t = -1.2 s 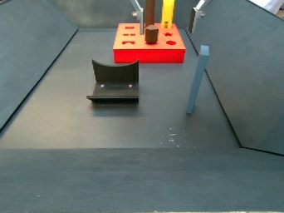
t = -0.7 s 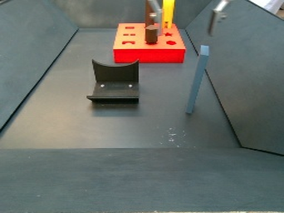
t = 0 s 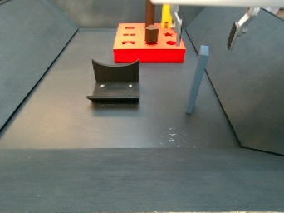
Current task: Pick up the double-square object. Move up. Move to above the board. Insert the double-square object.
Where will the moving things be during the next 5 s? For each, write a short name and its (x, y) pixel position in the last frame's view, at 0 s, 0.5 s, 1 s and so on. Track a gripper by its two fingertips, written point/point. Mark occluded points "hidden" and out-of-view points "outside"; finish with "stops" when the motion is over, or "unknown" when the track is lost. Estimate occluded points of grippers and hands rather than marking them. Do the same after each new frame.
blue double-square peg: (197, 79) (197, 79) (199, 80) (201, 81) (204, 72) (207, 61) (213, 43) (218, 25) (203, 15) (185, 8) (168, 3)
gripper: (181, 42)/(226, 45) (184, 61)/(226, 65) (195, 63)/(214, 65) (195, 64)/(214, 66) (196, 63)/(215, 65) (199, 42)/(220, 44) (207, 19)/(231, 23) outside outside outside outside

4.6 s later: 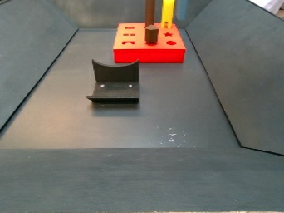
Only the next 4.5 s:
blue double-square peg: (182, 7) (165, 2) hidden (147, 1) (138, 5) (138, 9) (133, 11) (130, 12) (129, 13) (128, 13)

